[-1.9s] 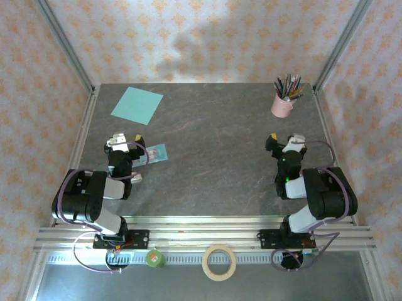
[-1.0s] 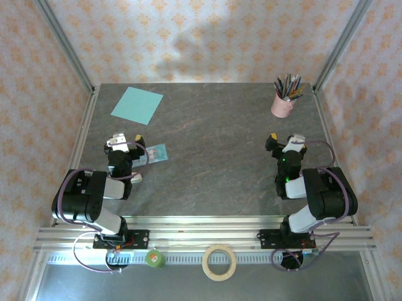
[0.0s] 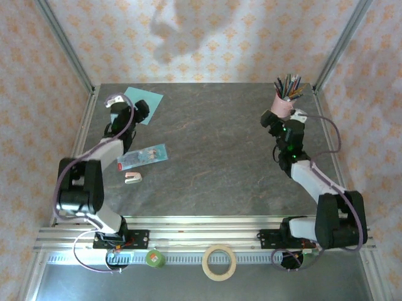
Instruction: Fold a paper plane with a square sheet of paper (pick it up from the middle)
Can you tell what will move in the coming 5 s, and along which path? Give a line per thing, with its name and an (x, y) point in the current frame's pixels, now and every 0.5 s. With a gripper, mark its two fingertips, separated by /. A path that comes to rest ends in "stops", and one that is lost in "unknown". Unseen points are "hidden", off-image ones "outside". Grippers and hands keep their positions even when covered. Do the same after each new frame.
teal sheet of paper: (137, 105) (137, 105) (140, 104) (202, 123) (205, 132) (207, 142) (207, 151) (206, 161) stops
robot's left gripper: (126, 112)/(141, 103) (144, 117)/(155, 108) (150, 115)/(163, 105) (200, 137)/(217, 136) (200, 153)/(217, 152) (172, 134)/(189, 127) (174, 137)/(190, 129) (187, 150)/(205, 145) (196, 160)/(216, 160) stops
robot's right gripper: (269, 113)/(287, 123) (245, 123)/(258, 134) (244, 124)/(257, 136) (249, 122)/(262, 135) (243, 123)/(250, 128) (214, 129)/(219, 131) (223, 136)/(228, 140) (223, 141)/(229, 148) (236, 131)/(248, 144) (243, 131)/(255, 145) (243, 132)/(255, 146)

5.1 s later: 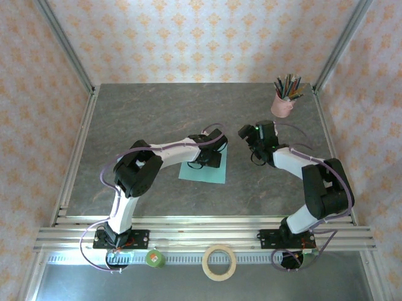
teal sheet of paper: (204, 161) (202, 156) (215, 151) (211, 157) (209, 157) stops
robot's left gripper: (197, 159)/(213, 161) (199, 154)/(208, 154) (211, 147)/(216, 146) (203, 156)/(207, 155) (201, 156)/(206, 156) (194, 154)/(205, 151) (195, 159)/(205, 157) (196, 159)/(202, 159) stops
robot's right gripper: (243, 132)/(254, 146) (243, 132)/(254, 145) (238, 128)/(248, 139) (230, 137)/(237, 143) (212, 154)/(213, 155) (213, 156)/(213, 156) (212, 155)/(213, 156) (216, 137)/(218, 140) (221, 140)/(224, 143) stops

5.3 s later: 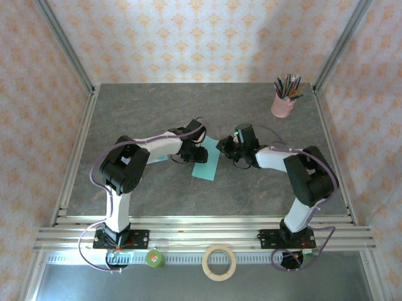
robot's left gripper: (195, 161)/(203, 162) (194, 161)/(203, 162) (195, 160)/(204, 160) (196, 147)/(203, 145) (209, 155)/(210, 155) (205, 157)/(206, 157) (189, 159)/(190, 159) (206, 149)/(206, 149) (190, 150)/(191, 150) (207, 147)/(207, 146) (201, 146)/(201, 146)
robot's right gripper: (217, 147)/(219, 148) (214, 155)/(214, 156) stops

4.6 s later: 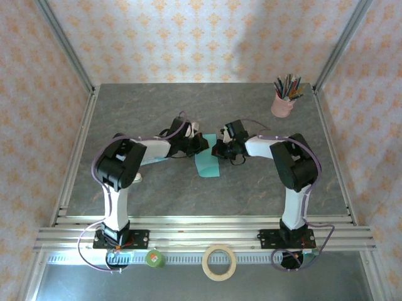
robot's left gripper: (209, 147)/(209, 147) (196, 144)/(196, 144) (205, 141)/(205, 141) (199, 137)/(199, 137) (185, 130)/(185, 130) (206, 150)/(206, 150) (202, 156)/(202, 156) (190, 164)/(191, 164) (202, 153)/(202, 153) (191, 157)/(191, 157) (201, 161)/(201, 161)

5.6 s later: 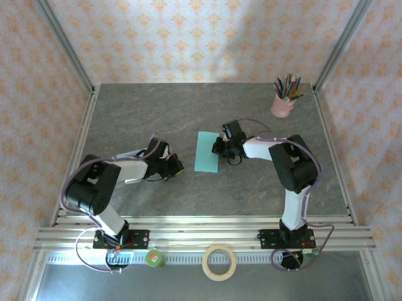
teal sheet of paper: (207, 152) (201, 152) (197, 151) (197, 156) (197, 158) (197, 158) (197, 158) (197, 158) (197, 158) (200, 157) (207, 157)
robot's left gripper: (183, 169)/(184, 169) (189, 160)/(189, 160) (192, 168)/(193, 168) (186, 166)/(186, 165) (188, 151)/(190, 150) (186, 150)/(188, 149) (185, 150)/(187, 149) (185, 150)/(187, 149) (186, 150)/(187, 149) (187, 148)/(189, 146) (195, 148)/(197, 147)
robot's right gripper: (215, 153)/(215, 153) (207, 151)/(207, 151) (205, 151)/(205, 151) (202, 153)/(202, 153) (208, 152)/(212, 154) (210, 163)/(215, 166) (209, 167)/(214, 171) (208, 170)/(213, 173) (208, 170)/(210, 171) (212, 169)/(212, 169) (218, 170)/(218, 170)

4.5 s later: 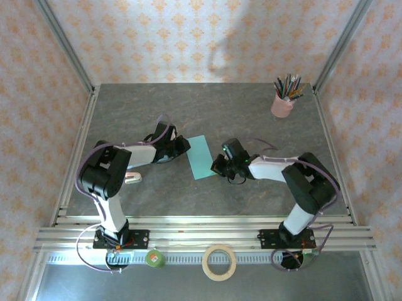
robot's left gripper: (187, 147)/(189, 146) (195, 148)/(197, 147) (200, 150)/(201, 149) stops
robot's right gripper: (213, 169)/(213, 169) (218, 170)/(218, 170) (214, 168)/(214, 168) (202, 162)/(202, 162) stops

